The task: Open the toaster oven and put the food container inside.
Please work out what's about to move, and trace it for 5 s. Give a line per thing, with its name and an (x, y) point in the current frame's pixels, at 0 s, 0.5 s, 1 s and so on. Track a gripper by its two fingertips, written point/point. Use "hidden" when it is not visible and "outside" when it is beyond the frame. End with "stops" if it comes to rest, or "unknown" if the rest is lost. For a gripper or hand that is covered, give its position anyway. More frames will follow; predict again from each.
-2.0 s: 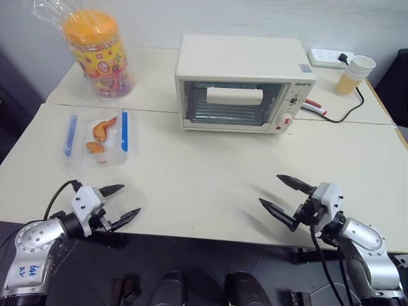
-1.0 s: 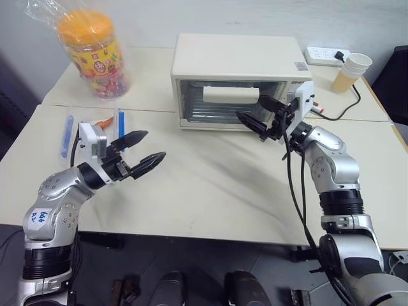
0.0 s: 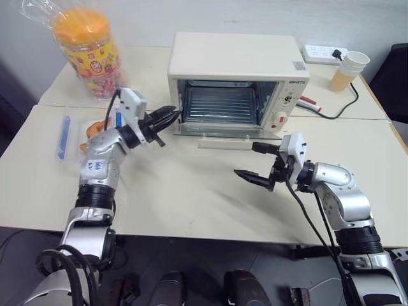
clear food container with blue clips: (91, 136) (95, 135) (98, 135) (94, 135) (104, 131) (100, 133) (100, 133) (105, 132) (113, 141) (133, 142) (153, 143)
glass toaster oven door with white handle: (226, 135) (229, 142) (228, 152) (224, 152) (231, 152) (228, 152) stops
left gripper: (176, 106)/(181, 112) (190, 128)/(192, 132) (196, 153)/(200, 160) (94, 181)/(117, 195) (61, 180)/(90, 178) (80, 156)/(96, 154) (96, 143)/(101, 148) (98, 145)/(101, 150) (88, 149)/(91, 152) (104, 144)/(107, 147) (121, 139)/(123, 142)
right gripper: (249, 145)/(234, 170) (268, 156)/(253, 181) (301, 163)/(280, 188) (253, 144)/(238, 178) (242, 150)/(231, 185) (245, 154)/(235, 189) (249, 157)/(238, 191) (250, 159)/(238, 192) (249, 156)/(237, 189) (269, 158)/(254, 189) (288, 160)/(270, 189)

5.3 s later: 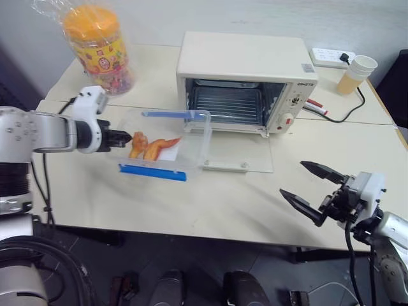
clear food container with blue clips: (164, 144) (204, 140) (231, 140) (232, 141) (233, 141) (234, 132) (233, 113) (229, 99) (228, 99) (227, 99) (225, 100)
glass toaster oven door with white handle: (228, 152) (229, 152) (231, 152) (232, 152) (233, 152) (232, 152) (229, 151) (227, 150) (226, 150) (224, 149) (225, 120)
left gripper: (131, 136)/(132, 138) (171, 131)/(171, 134) (200, 123)/(200, 126) (194, 142)/(194, 144) (187, 160)/(187, 162) (197, 154)/(198, 155) (207, 133)/(207, 135) (195, 126)/(195, 127) (172, 148)/(173, 150) (159, 163)/(159, 164) (154, 146)/(160, 158)
right gripper: (300, 162)/(280, 189) (309, 160)/(283, 188) (311, 161)/(281, 187) (283, 169)/(265, 186) (255, 178)/(250, 184) (246, 166)/(245, 168) (247, 137)/(246, 139) (254, 128)/(253, 130) (271, 154)/(270, 156) (269, 168)/(268, 170) (269, 123)/(267, 125)

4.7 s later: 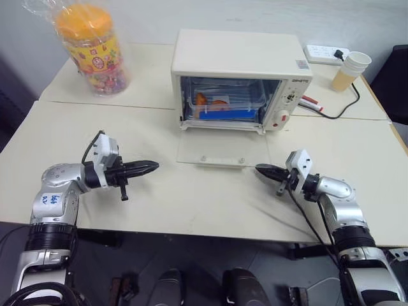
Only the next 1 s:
glass toaster oven door with white handle: (223, 149) (227, 101) (235, 103)
left gripper: (159, 164)/(159, 166) (151, 135)/(161, 153) (129, 150)/(142, 175)
right gripper: (256, 166)/(256, 168) (277, 94)/(275, 96) (289, 169)/(280, 190)

